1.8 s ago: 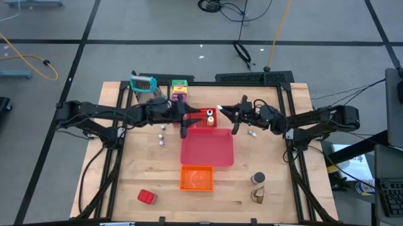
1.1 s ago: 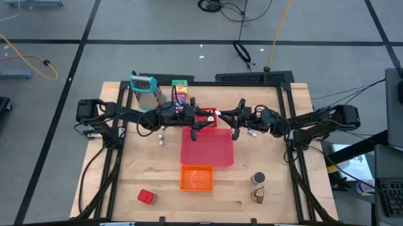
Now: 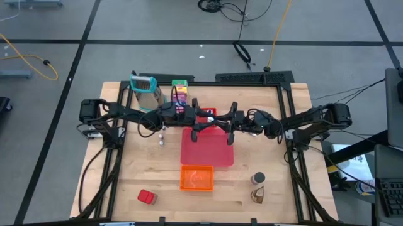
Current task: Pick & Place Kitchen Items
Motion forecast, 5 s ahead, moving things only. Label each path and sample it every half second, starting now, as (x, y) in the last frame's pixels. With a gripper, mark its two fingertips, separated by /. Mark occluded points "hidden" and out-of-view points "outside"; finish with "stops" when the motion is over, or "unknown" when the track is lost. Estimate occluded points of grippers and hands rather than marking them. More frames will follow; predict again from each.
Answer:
robot's left gripper: (215, 116)/(215, 123) (215, 119)/(215, 125) (214, 120)/(214, 125) (214, 120)/(214, 125) (213, 120)/(212, 125) (212, 115)/(212, 120) (210, 109)/(211, 114) (211, 116)/(211, 121) stops

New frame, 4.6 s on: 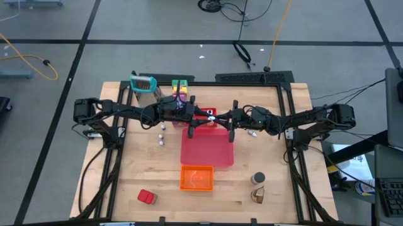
small white bottle: (212, 118) (212, 118) (212, 118) (211, 118) (203, 113) hidden hidden hidden hidden hidden hidden
robot's left gripper: (211, 116)/(211, 121) (213, 116)/(212, 121) (212, 119)/(212, 121) (212, 120)/(212, 120) (202, 109)/(202, 110) (198, 107)/(198, 107) (201, 111)/(201, 111) (202, 112)/(202, 112) (203, 109)/(203, 112) (204, 111)/(204, 114) (202, 111)/(203, 116)

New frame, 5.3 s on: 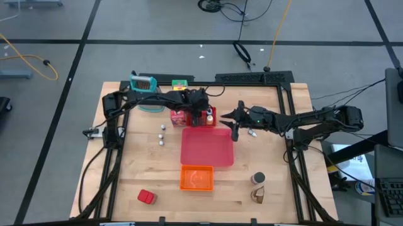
small pink tube: hidden (241, 120) (241, 120) (241, 120) (241, 119) (241, 118) (241, 118) (239, 117) (236, 116) (233, 114) (229, 115)
robot's left gripper: (201, 107)/(201, 111) (205, 103)/(206, 108) (208, 108)/(208, 113) (210, 109)/(211, 114) stops
robot's right gripper: (220, 120)/(221, 116) (230, 116)/(231, 113) (242, 120)/(244, 117) (244, 123)/(245, 120) (244, 123)/(245, 120) (245, 122)/(247, 119) (243, 118)/(245, 115) (243, 119)/(244, 115) (242, 119)/(243, 117) (239, 116)/(240, 114) (229, 117)/(230, 115)

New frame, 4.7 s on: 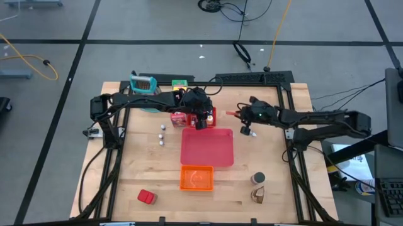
small pink tube: (232, 114) (227, 116) (223, 118) (222, 118) hidden hidden hidden hidden (199, 116) stops
robot's left gripper: (211, 109)/(212, 114) (216, 112)/(216, 118) (218, 114)/(218, 122) (221, 111)/(221, 120) (221, 114)/(221, 119) (219, 114)/(219, 116) (198, 104)/(199, 106) (197, 110)/(197, 113) (199, 110)/(200, 114) stops
robot's right gripper: (234, 115)/(235, 113) (228, 119)/(228, 117) (226, 119)/(227, 116) (224, 120)/(224, 117) (223, 119)/(224, 117) (223, 120)/(224, 116) (226, 118)/(227, 114) (226, 119)/(228, 115) (227, 119)/(228, 115) (230, 120)/(231, 116) (245, 125)/(246, 122)

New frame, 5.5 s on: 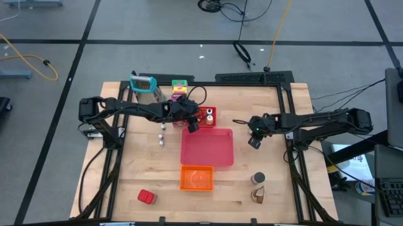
small grey bottle with white cap: (252, 133) (251, 133) (249, 132) (248, 133) (239, 124) (229, 118) (223, 118) (217, 118) (213, 118) stops
robot's left gripper: (198, 109)/(201, 115) (198, 109)/(201, 115) (199, 108)/(202, 114) (200, 108)/(202, 114) (200, 108)/(203, 115) (207, 111)/(208, 119) (209, 110)/(210, 117) (210, 111)/(211, 118) (213, 111)/(213, 117) (213, 113)/(213, 117) (213, 116)/(213, 117)
robot's right gripper: (251, 134)/(253, 131) (250, 136)/(252, 133) (251, 136)/(251, 134) (249, 135)/(249, 134) (240, 125)/(241, 124) (229, 120)/(229, 118) (220, 119)/(220, 118) (215, 119)/(215, 118) stops

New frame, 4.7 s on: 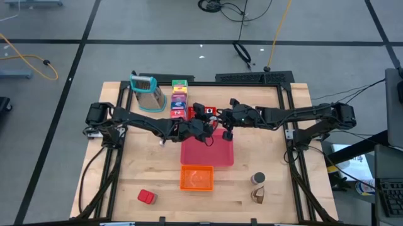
small grey bottle with white cap: (213, 118) (210, 115) (206, 112) hidden hidden hidden hidden hidden hidden hidden hidden
robot's left gripper: (213, 115)/(213, 117) (212, 115)/(212, 117) (200, 108)/(200, 109) (197, 110)/(198, 112) (197, 110)/(198, 112) (198, 107)/(200, 112) stops
robot's right gripper: (215, 120)/(215, 118) (215, 121)/(216, 117) (218, 121)/(220, 116) (222, 123)/(223, 118) (231, 126)/(233, 122) (237, 130)/(238, 126) (236, 136)/(237, 132) (233, 140)/(234, 136) (231, 138)/(232, 135) stops

